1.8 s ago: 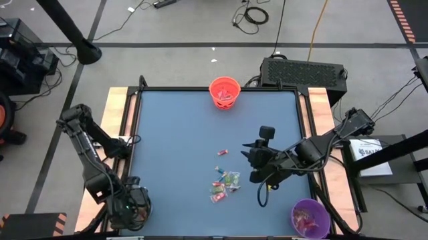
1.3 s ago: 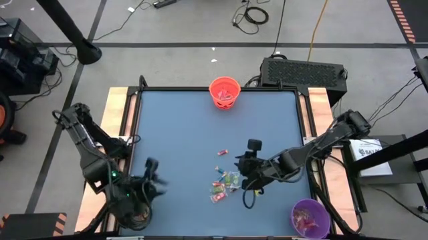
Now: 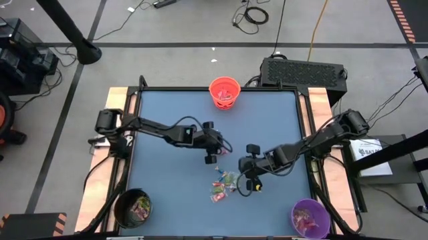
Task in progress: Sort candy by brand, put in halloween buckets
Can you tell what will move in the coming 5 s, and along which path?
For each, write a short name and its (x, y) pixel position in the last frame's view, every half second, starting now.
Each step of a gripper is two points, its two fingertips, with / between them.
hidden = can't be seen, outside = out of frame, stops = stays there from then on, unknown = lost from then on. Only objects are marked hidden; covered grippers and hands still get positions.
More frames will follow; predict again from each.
red wrapped candy: (222, 152) hidden hidden hidden hidden (202, 124) (184, 130) (165, 137) hidden hidden hidden
robot's left gripper: (221, 141)/(222, 147) (223, 148)/(224, 156) (222, 149)/(224, 158) (222, 153)/(223, 155) (222, 146)/(222, 148) (203, 123)/(204, 126) (186, 123)/(186, 125) (168, 136)/(167, 139) (142, 178)/(141, 180) (135, 211)/(134, 215) (135, 204)/(135, 209)

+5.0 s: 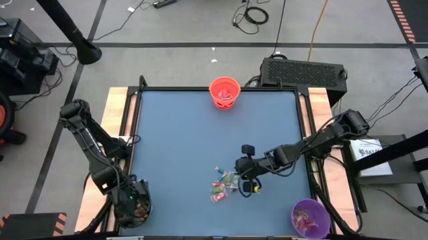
robot's left gripper: (135, 204)/(135, 209) (129, 205)/(128, 215) (135, 202)/(135, 211) (134, 199)/(134, 214) (130, 200)/(126, 210) (144, 194)/(140, 204) (175, 173)/(172, 183) (183, 158)/(181, 168) (191, 163)/(189, 172) stops
robot's right gripper: (235, 174)/(235, 169) (233, 177)/(233, 172) (233, 189)/(231, 179) (228, 190)/(227, 179) (225, 191)/(224, 180) (213, 193)/(211, 181) (217, 191)/(215, 179) (231, 190)/(228, 179) (225, 191)/(224, 180) (224, 193)/(223, 186) (223, 192)/(222, 186)

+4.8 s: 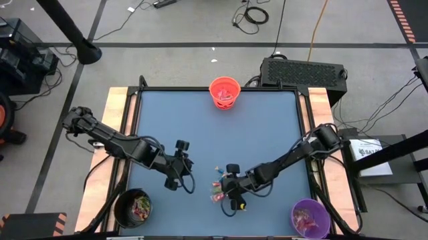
green candy in clear wrapper: (217, 189) (217, 189) (216, 184) (222, 163) (240, 160) (269, 176) (295, 202) (305, 215) hidden (303, 217) (303, 217)
robot's left gripper: (193, 164)/(192, 171) (193, 164)/(192, 171) (193, 164)/(191, 171) (194, 164)/(192, 171) (194, 164)/(192, 171) (195, 164)/(193, 171) (197, 164)/(195, 171) (197, 164)/(195, 171) (199, 163)/(197, 171) (201, 160)/(199, 167) (201, 157)/(200, 165)
robot's right gripper: (224, 193)/(223, 187) (222, 186)/(222, 186) (219, 186)/(219, 186) (230, 155)/(230, 155) (237, 158)/(237, 158) (275, 175)/(275, 175) (306, 200)/(306, 200) (314, 216)/(315, 214) (287, 203)/(290, 197) (238, 184)/(238, 177) (233, 177)/(231, 170)

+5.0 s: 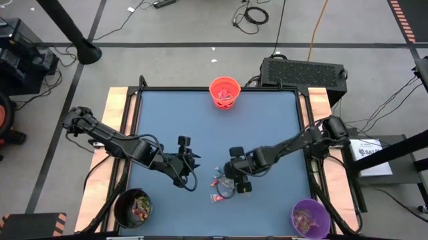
green candy in clear wrapper: (228, 179) (228, 180) (227, 180) (226, 174) (225, 149) (229, 143) (235, 150) (240, 162) hidden hidden hidden
robot's right gripper: (233, 177)/(231, 170) (232, 179)/(230, 172) (231, 177)/(230, 175) (227, 176)/(227, 176) (232, 140)/(232, 140) (236, 136)/(236, 136) (240, 155)/(240, 154) (240, 161)/(240, 161) (274, 182)/(274, 182) (302, 214)/(302, 214) (309, 222)/(311, 218)

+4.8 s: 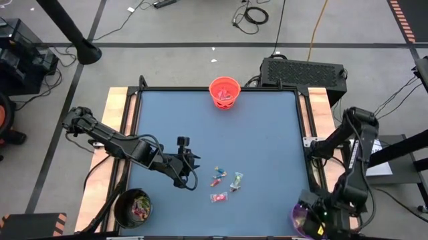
red wrapped candy: (215, 182) (215, 182) (215, 182) (215, 182) (215, 182) (215, 182) (216, 182) (217, 183) hidden (203, 155) (200, 152)
robot's left gripper: (200, 158)/(200, 165) (201, 158)/(200, 165) (207, 150)/(208, 158) (216, 171)/(217, 178) (213, 174)/(215, 181) (213, 177)/(217, 187) (214, 179)/(218, 188) (216, 181)/(217, 186) (215, 182)/(215, 185) (207, 159)/(208, 162) (200, 149)/(202, 153)
robot's right gripper: (307, 221)/(308, 221) (296, 208)/(298, 202) (251, 163)/(254, 157) (246, 169)/(247, 164) (245, 169)/(246, 164) (243, 168)/(244, 163) stops

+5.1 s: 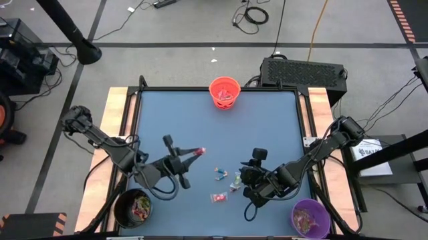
red wrapped candy: (199, 151) (201, 147) (178, 176) (147, 205) (136, 207) hidden (136, 208) stops
robot's left gripper: (200, 148)/(202, 153) (200, 145)/(201, 148) (188, 164)/(188, 169) (147, 203)/(146, 207) (136, 202)/(135, 209) (154, 182)/(155, 195) (191, 156)/(196, 167) (215, 167)/(218, 178) (219, 175)/(222, 185) (221, 174)/(223, 180) (220, 178)/(220, 180)

